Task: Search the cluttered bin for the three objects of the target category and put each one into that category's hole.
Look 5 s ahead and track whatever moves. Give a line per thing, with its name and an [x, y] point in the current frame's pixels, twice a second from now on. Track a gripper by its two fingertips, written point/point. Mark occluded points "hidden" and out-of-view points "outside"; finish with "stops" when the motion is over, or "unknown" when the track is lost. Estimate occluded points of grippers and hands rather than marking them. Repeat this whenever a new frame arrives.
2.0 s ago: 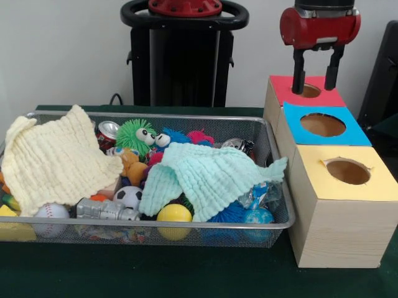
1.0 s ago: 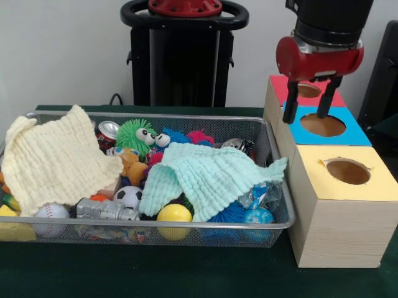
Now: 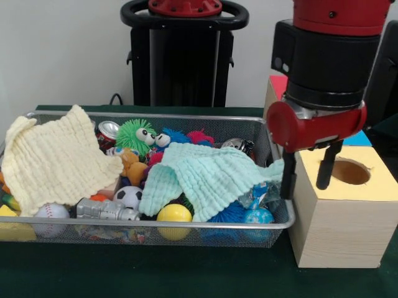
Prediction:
green spiky puffer ball: [200, 192] [200, 192] [200, 192] [200, 192] [200, 192] [200, 192] [200, 192] [200, 192] [202, 193] [207, 194] [208, 194]
gripper: [315, 189]/[291, 198] [275, 210]/[248, 219] [260, 220]/[235, 230] [259, 219]/[237, 229] [257, 220]/[235, 230] [249, 200]/[227, 209] [241, 187]/[218, 196] [223, 176]/[202, 184] [213, 175]/[194, 184] [208, 181]/[191, 190] [199, 185]/[195, 187]

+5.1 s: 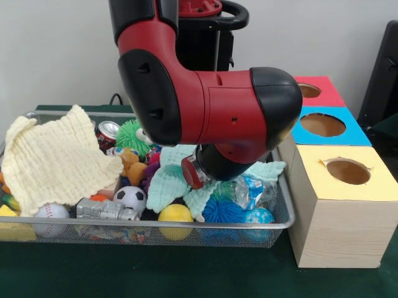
mint green cloth: [203, 176] [203, 176] [203, 178] [198, 174] [188, 168] [171, 151] [159, 135] [161, 132] [165, 133] [178, 154] [189, 167]
green spiky puffer ball: [208, 194] [208, 194] [208, 196] [206, 187] [199, 177] [182, 152] [171, 137] [174, 132] [178, 137] [189, 171] [199, 188]
crushed plastic bottle with blue label: [248, 192] [248, 192] [254, 191] [256, 201] [245, 202] stops
gripper: [197, 186]/[197, 186] [197, 188]/[197, 188] [205, 185]/[205, 185] [195, 159]/[195, 159] [190, 150]/[190, 150] [171, 121]/[171, 121] [162, 106]/[162, 106] [167, 102]/[167, 102] [171, 106]/[170, 106] [177, 99]/[164, 109] [188, 100]/[174, 111]

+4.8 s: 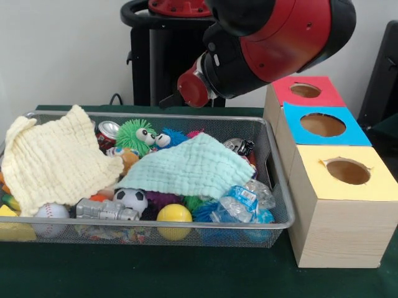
gripper: [177, 96]/[163, 106] [203, 114]/[189, 126] [240, 160]/[226, 173] [271, 171]/[256, 185] [278, 167]/[265, 181] [286, 167]/[274, 181] [287, 168]/[273, 182] [272, 172]/[260, 185] [245, 176]/[233, 188] [234, 179]/[222, 191] [227, 185]/[213, 198]

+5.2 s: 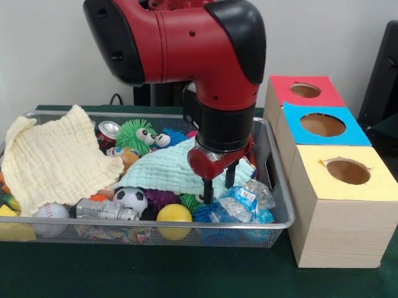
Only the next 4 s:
crushed plastic bottle with blue label: [244, 202] [248, 204] [256, 203] [263, 201] [264, 202] stops
gripper: [226, 189]/[211, 202] [236, 195]/[221, 208] [245, 195]/[230, 209] [253, 198]/[238, 212] [253, 192]/[241, 203] [250, 196]/[250, 196] [250, 197]/[250, 197] [249, 196]/[249, 196] [253, 195]/[253, 195]

